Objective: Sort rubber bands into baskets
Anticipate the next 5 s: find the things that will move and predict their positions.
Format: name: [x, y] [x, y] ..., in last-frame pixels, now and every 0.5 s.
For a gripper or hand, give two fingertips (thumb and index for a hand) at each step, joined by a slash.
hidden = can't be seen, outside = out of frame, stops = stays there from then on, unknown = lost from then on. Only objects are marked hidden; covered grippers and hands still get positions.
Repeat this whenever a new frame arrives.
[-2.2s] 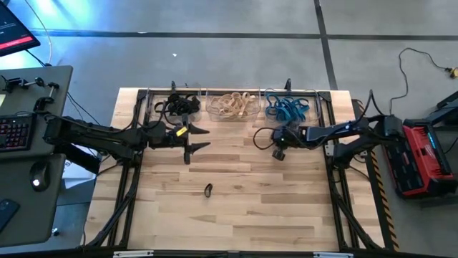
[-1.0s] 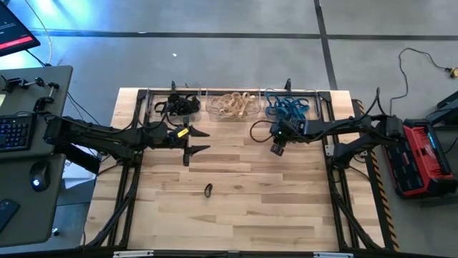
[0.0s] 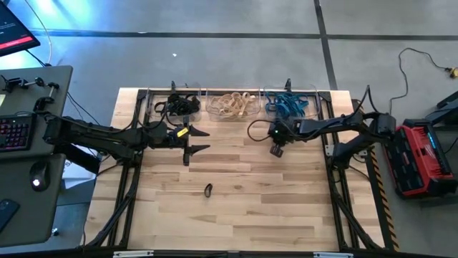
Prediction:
robot's left gripper: [210, 136]/[210, 145] [210, 135]/[210, 145] [210, 135]/[210, 145] [210, 135]/[210, 145] [210, 134]/[210, 144] [210, 134]/[210, 144] [210, 134]/[210, 144] [210, 140]/[210, 146] [208, 155]/[208, 155] [203, 166]/[203, 167] [202, 178]/[201, 184]
robot's right gripper: [274, 140]/[274, 139] [254, 132]/[254, 132] [244, 124]/[244, 124] [239, 110]/[239, 110] [234, 94]/[234, 94] [237, 98]/[237, 98] [240, 104]/[242, 102] [237, 106]/[237, 105] [228, 119]/[228, 119] [226, 133]/[226, 133] [223, 143]/[223, 143]

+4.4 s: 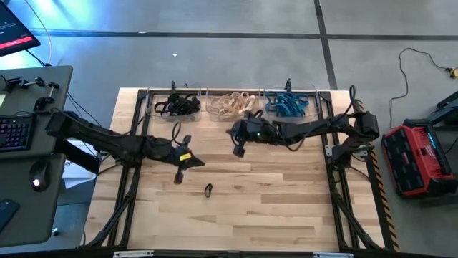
black rubber band: [208, 191] [208, 191] [208, 191] [208, 188] [207, 186] [205, 174] [199, 146] [196, 113] hidden hidden hidden
robot's left gripper: [205, 164]/[205, 164] [202, 175]/[201, 180] [205, 183]/[204, 190] [209, 186]/[209, 193] [208, 188]/[208, 188] [205, 177]/[205, 177] [200, 146]/[200, 146] [193, 120]/[193, 120] [186, 104]/[186, 104] [181, 100]/[181, 100] [180, 103]/[180, 103]
robot's right gripper: [227, 131]/[227, 131] [223, 141]/[223, 141] stops

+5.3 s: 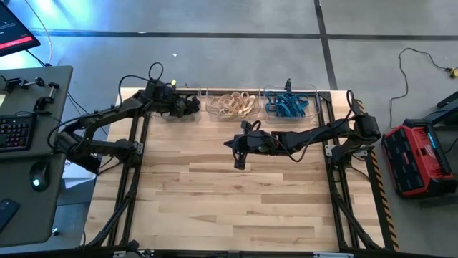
robot's left gripper: [180, 104]/[182, 105] [183, 98]/[187, 101] [189, 98]/[193, 103] [195, 106]/[198, 111] [200, 116]/[200, 116] [201, 121]/[201, 121] [201, 119]/[201, 119] [203, 119]/[203, 119] [189, 122]/[189, 122] [180, 120]/[180, 120] [172, 121]/[172, 121]
robot's right gripper: [225, 144]/[225, 144] [225, 143]/[225, 143] [225, 142]/[225, 142] [229, 141]/[229, 141] [246, 138]/[246, 138] [266, 137]/[266, 137] [277, 139]/[277, 139] [281, 139]/[281, 139] [283, 140]/[283, 140] [287, 141]/[287, 141] [289, 138]/[289, 138]

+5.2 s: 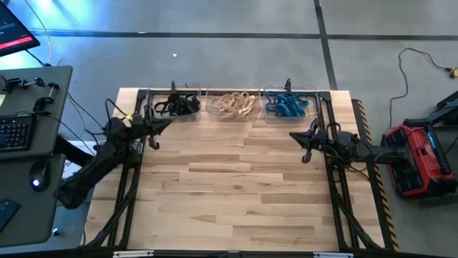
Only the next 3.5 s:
human hand: outside outside outside outside outside outside [9, 196]/[16, 180] [15, 183]/[23, 172]
robot's right gripper: [290, 134]/[290, 134] [292, 125]/[292, 125] stops

